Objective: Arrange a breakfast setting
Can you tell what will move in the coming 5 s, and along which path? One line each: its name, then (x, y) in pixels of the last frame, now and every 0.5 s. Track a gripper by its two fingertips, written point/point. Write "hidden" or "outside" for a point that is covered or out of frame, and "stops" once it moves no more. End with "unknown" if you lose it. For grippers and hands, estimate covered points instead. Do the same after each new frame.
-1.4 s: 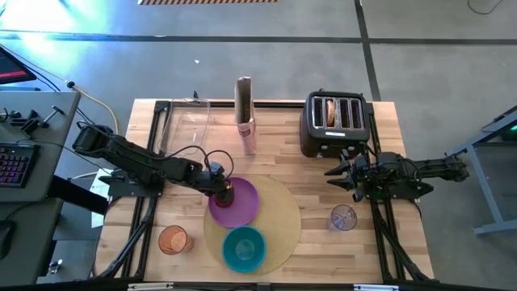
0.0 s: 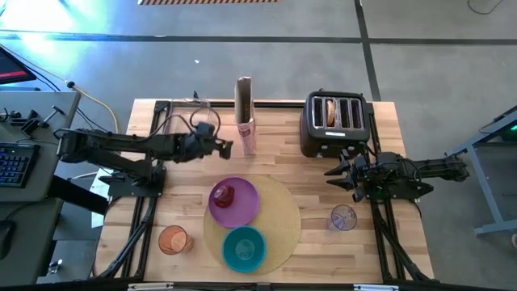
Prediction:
robot's left gripper: (217, 135)/(232, 141) (213, 123)/(228, 128) (210, 124)/(226, 128) (205, 121)/(221, 125) (213, 123)/(227, 128) (214, 130)/(226, 138) (215, 141)/(228, 150) (227, 145)/(241, 153) (236, 145)/(250, 154) (240, 142)/(255, 150) (244, 136)/(259, 144)

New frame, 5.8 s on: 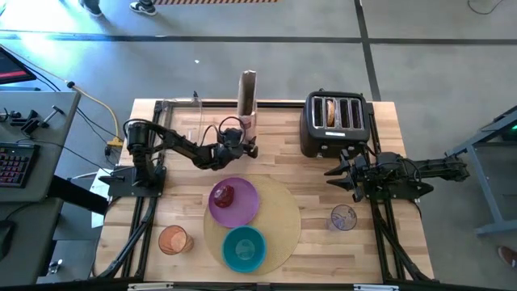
pink cereal box: (247, 111) (248, 110) (248, 109) (248, 109) (248, 109) (251, 108) (253, 106) (250, 107) (247, 120) (242, 124) (238, 141)
robot's left gripper: (241, 131)/(255, 137) (244, 131)/(252, 134) (245, 131)/(250, 133) (246, 131)/(249, 132) (247, 132)/(248, 132) (249, 130)/(249, 130) (245, 129)/(245, 129) (237, 131)/(237, 131) (228, 136)/(228, 136) (220, 134)/(220, 134) (210, 133)/(210, 133)

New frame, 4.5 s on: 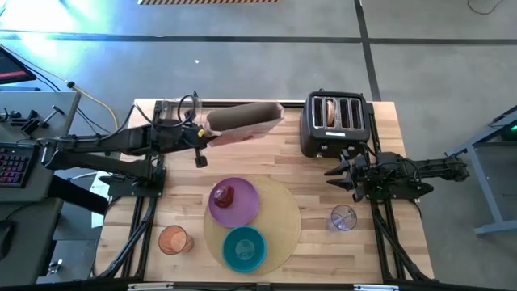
pink cereal box: (242, 124) (238, 141) (234, 158) (230, 175) (228, 186) (227, 194) (224, 199) (223, 202) (225, 203) (228, 207) (226, 209)
robot's left gripper: (220, 134)/(220, 134) (210, 133)/(210, 133) (202, 144)/(202, 144) (203, 154)/(203, 154) (206, 162)/(206, 162) (209, 167)/(209, 167) (211, 171)/(211, 171) (209, 175)/(209, 175) (214, 176)/(214, 176) (215, 182)/(215, 182) (212, 185)/(212, 185)

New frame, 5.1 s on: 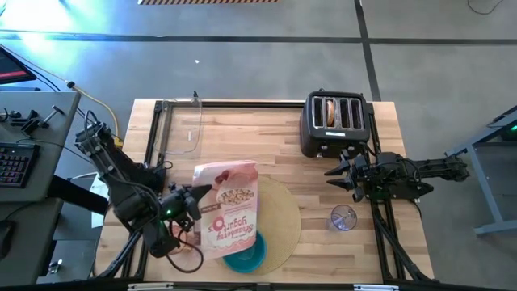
robot's left gripper: (211, 185)/(211, 185) (212, 193)/(212, 193) (211, 195)/(211, 195) (211, 195)/(211, 195) (211, 195)/(211, 195) (214, 196)/(214, 196) (214, 196)/(214, 196) stops

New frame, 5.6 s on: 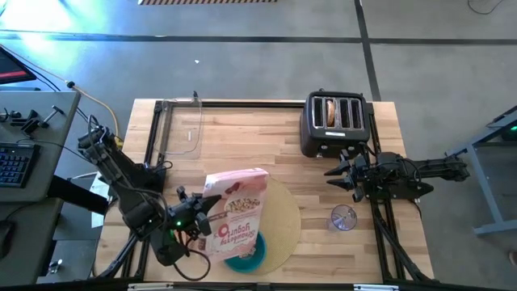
robot's left gripper: (221, 195)/(221, 195) (221, 195)/(221, 195) (221, 196)/(221, 196) (221, 197)/(221, 197) (223, 198)/(223, 198) (227, 197)/(227, 197) (228, 198)/(228, 198) (228, 201)/(228, 201) (228, 203)/(228, 203) (229, 201)/(229, 201) (225, 199)/(225, 199)

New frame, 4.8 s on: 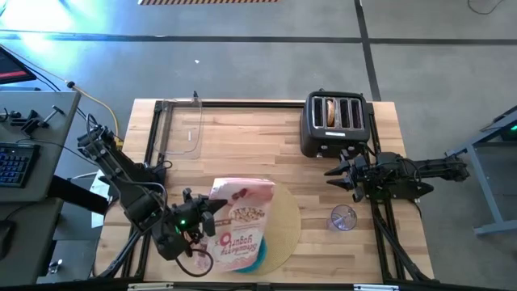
pink cereal box: (238, 223) (233, 222) (234, 223) (232, 219) (230, 217) (232, 223) (234, 232) (235, 231) (239, 229) (255, 215) (270, 199)
robot's left gripper: (227, 200)/(227, 200) (222, 196)/(222, 196) (221, 195)/(221, 195) (216, 192)/(216, 192) (218, 188)/(218, 188) (219, 191)/(218, 191) (222, 202)/(222, 202) (222, 200)/(222, 200) (224, 197)/(223, 197) (235, 186)/(235, 186) (252, 176)/(252, 177)

